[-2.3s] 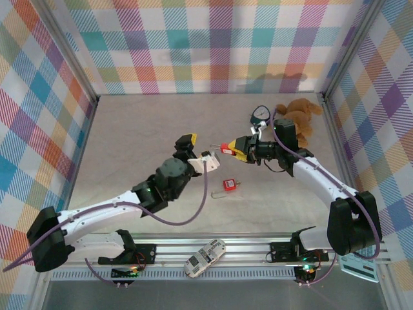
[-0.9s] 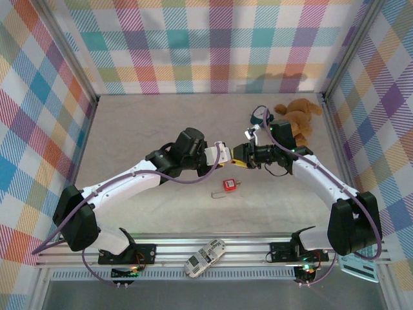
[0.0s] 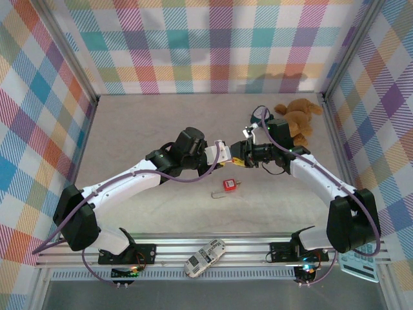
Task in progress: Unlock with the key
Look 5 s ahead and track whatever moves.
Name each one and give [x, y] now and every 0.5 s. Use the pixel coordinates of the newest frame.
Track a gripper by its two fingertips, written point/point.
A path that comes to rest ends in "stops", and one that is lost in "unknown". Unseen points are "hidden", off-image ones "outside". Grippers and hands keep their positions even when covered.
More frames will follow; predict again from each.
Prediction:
red padlock with key: [225, 159] [225, 159] [224, 159] [225, 158] [226, 157] [225, 158] [225, 158] [225, 158] [225, 159] [222, 153] [220, 149]
robot's left gripper: [223, 157]/[224, 161] [221, 151]/[224, 164] [211, 153]/[214, 161] [214, 161]/[214, 161] [211, 159]/[211, 159] [205, 150]/[209, 164] [222, 152]/[225, 165] [223, 156]/[225, 165] [224, 158]/[224, 162] [215, 150]/[216, 154] [216, 146]/[217, 150]
robot's right gripper: [225, 155]/[228, 159] [225, 155]/[228, 159] [226, 155]/[229, 158] [226, 155]/[229, 158] [229, 153]/[232, 156] [229, 152]/[232, 156] [227, 154]/[230, 157] [226, 154]/[229, 157] [226, 155]/[229, 158] [232, 146]/[240, 156] [224, 145]/[230, 156]

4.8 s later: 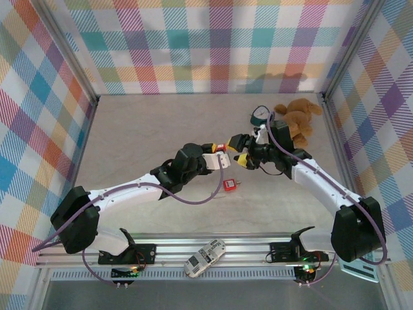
red padlock with key: [220, 149] [222, 151] [221, 150] [210, 157] [205, 161] [204, 163] [207, 167] [209, 170] stops
robot's left gripper: [216, 147]/[217, 151] [219, 150]/[220, 154] [220, 146]/[223, 156] [187, 140]/[199, 157] [185, 149]/[196, 165] [184, 151]/[196, 167] [180, 151]/[195, 168] [173, 148]/[193, 167] [168, 149]/[190, 167] [154, 160]/[178, 172] [121, 167]/[146, 165]
robot's right gripper: [226, 146]/[234, 158] [222, 147]/[226, 155] [222, 148]/[224, 152] [211, 152]/[213, 154] [205, 160]/[208, 162] [205, 161]/[208, 163] [206, 162]/[210, 166] [215, 162]/[225, 169] [222, 143]/[240, 147] [239, 143]/[261, 138] [242, 150]/[264, 143]

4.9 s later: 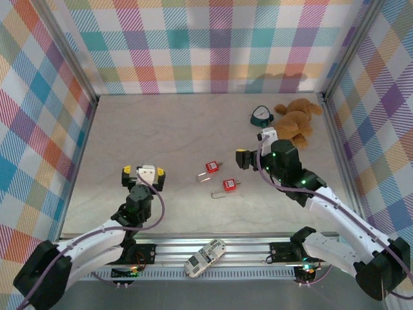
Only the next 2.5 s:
robot's left gripper: [131, 166]/[156, 168] [126, 163]/[149, 161] [130, 153]/[152, 151] stops
robot's right gripper: [239, 151]/[262, 145] [249, 159]/[272, 151] [266, 158]/[289, 155] [268, 157]/[289, 154] [273, 146]/[294, 146] [273, 147]/[294, 146]

